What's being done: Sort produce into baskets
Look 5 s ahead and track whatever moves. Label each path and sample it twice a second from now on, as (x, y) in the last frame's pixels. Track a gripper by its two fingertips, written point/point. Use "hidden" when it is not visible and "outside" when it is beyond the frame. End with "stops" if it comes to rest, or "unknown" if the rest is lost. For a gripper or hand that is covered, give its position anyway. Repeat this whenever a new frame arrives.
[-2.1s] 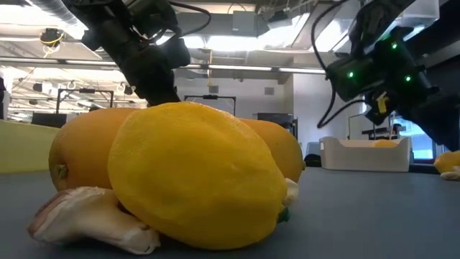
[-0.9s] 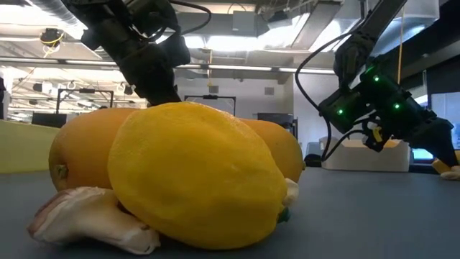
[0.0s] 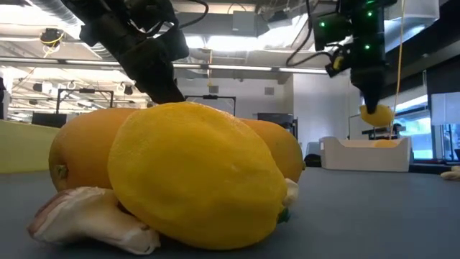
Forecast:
yellow lemon: (377, 115) (360, 121) (355, 133) (360, 140) (359, 142) stops
robot's left gripper: (190, 115)/(189, 112) (190, 115)/(189, 111) (192, 113)/(192, 109) (195, 110)/(195, 106) (194, 111)/(195, 106) (193, 111)/(193, 106) (193, 111)/(193, 106) (194, 110)/(194, 105) (194, 108)/(193, 102) (199, 85)/(198, 73) (186, 74)/(185, 56)
robot's right gripper: (371, 113)/(372, 109) (350, 121)/(353, 118) (350, 134)/(354, 130) (359, 136)/(365, 128) (340, 130)/(346, 125) (304, 105)/(305, 112) (287, 79)/(279, 101) (293, 94)/(273, 125) (269, 88)/(256, 124) (263, 81)/(255, 122) (274, 75)/(258, 119)

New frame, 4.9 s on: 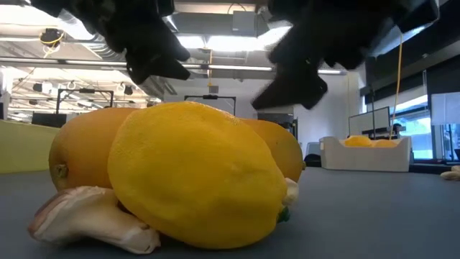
orange: (257, 158) (247, 158) hidden (247, 135) (294, 107) (336, 92) (339, 111) (334, 131) (332, 138) stops
robot's left gripper: (188, 75)/(187, 58) (186, 73)/(186, 56) (186, 74)/(186, 57) (187, 74)/(186, 58) (187, 74)/(186, 59) (189, 75)/(190, 61) (191, 77)/(193, 64) (193, 79)/(195, 67) (193, 79)/(196, 66) (193, 79)/(195, 65) (178, 67)/(172, 47)
robot's right gripper: (270, 64)/(257, 109) (272, 138)/(251, 167) (248, 150)/(239, 167) (256, 156)/(251, 164) (322, 93)/(316, 101) (352, 86)/(354, 85) (347, 115)/(353, 112) (335, 130)/(344, 130) (336, 140)/(348, 137) (318, 101)/(326, 112) (320, 69)/(317, 87)

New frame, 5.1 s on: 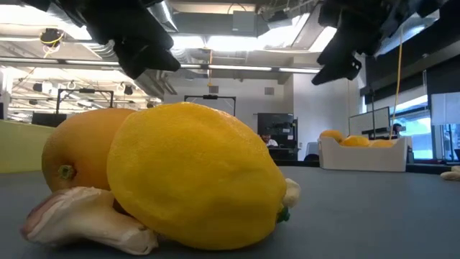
orange with green stem: (102, 158) (102, 158) (102, 158) (110, 154) (118, 149) (110, 155) (45, 150) hidden hidden hidden hidden
lemon with green stem: (195, 176) (195, 176) (195, 176) (190, 180) (185, 183) (207, 188) (201, 190) stops
white and purple garlic clove: (88, 220) (88, 220) (88, 220) (69, 223) (50, 226) (25, 230) (20, 232) (20, 232) (20, 232) (24, 233) (27, 234)
robot's left gripper: (179, 66)/(173, 46) (186, 81)/(164, 35) (165, 129)/(116, 78) (148, 176)/(101, 145) (160, 157)/(147, 147) (184, 116)/(179, 109) (178, 97)/(169, 75) (95, 42)/outside outside outside outside
robot's right gripper: (318, 63)/(314, 83) (323, 61)/(307, 90) (318, 74)/(306, 99) stops

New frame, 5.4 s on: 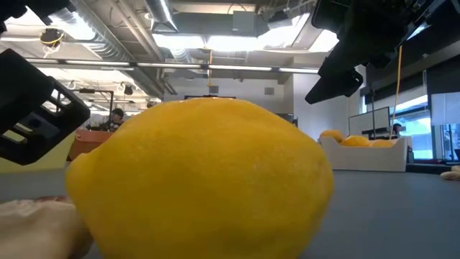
orange with green stem: hidden hidden (197, 108) (217, 95) (231, 82) (233, 77) (232, 76) (235, 77) (250, 78) (287, 78) (339, 97)
robot's left gripper: outside outside (189, 110)/(180, 100) (224, 92)/(225, 80) (234, 78)/(237, 63) (234, 78)/(237, 64) (234, 79)/(237, 63) (234, 79)/(237, 63) (230, 79)/(234, 56) (197, 89)/(199, 68) (197, 101)/(201, 83)
robot's right gripper: (320, 76)/(309, 102) (318, 75)/(308, 101) (272, 91)/(271, 110) (258, 90)/(255, 112) (245, 76)/(242, 100) (236, 74)/(235, 93) (236, 73)/(234, 91) (236, 72)/(234, 90) (237, 77)/(236, 91) (289, 85)/(292, 88) (338, 103)/(346, 100)

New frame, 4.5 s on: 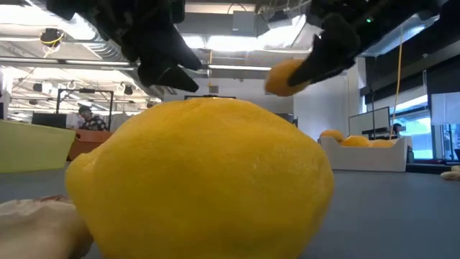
orange with green stem: (287, 78) (339, 97) (354, 121) (358, 133) (360, 140) stops
robot's left gripper: (197, 89)/(199, 68) (197, 101)/(201, 83) (197, 102)/(200, 83) (197, 101)/(201, 83) (198, 101)/(201, 82) (199, 100)/(202, 81) (200, 94)/(201, 72) (147, 34)/outside outside outside outside
robot's right gripper: (289, 85)/(292, 88) (338, 103)/(346, 100) (352, 125)/(363, 120) (353, 144)/(364, 136) (354, 146)/(368, 134) (332, 122)/(344, 116) (298, 43)/(289, 67) (293, 48)/(284, 73) (289, 55)/(283, 75) (294, 65)/(287, 82) (291, 68)/(288, 83)

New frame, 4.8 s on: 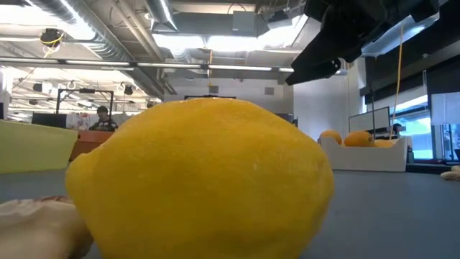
yellow lemon: hidden hidden hidden hidden hidden (121, 16) (182, 6) (236, 0) (244, 0) (258, 14) (294, 48)
robot's left gripper: outside outside outside outside outside (55, 28)/outside outside outside outside outside (185, 26)/outside
robot's right gripper: (292, 68)/(288, 84) (291, 68)/(288, 84) (292, 69)/(288, 84) (292, 69)/(288, 85) (297, 67)/(290, 85) (292, 56)/(285, 77) outside/(258, 19) outside/(243, 3) outside outside/(249, 7) (297, 25)/(297, 40)

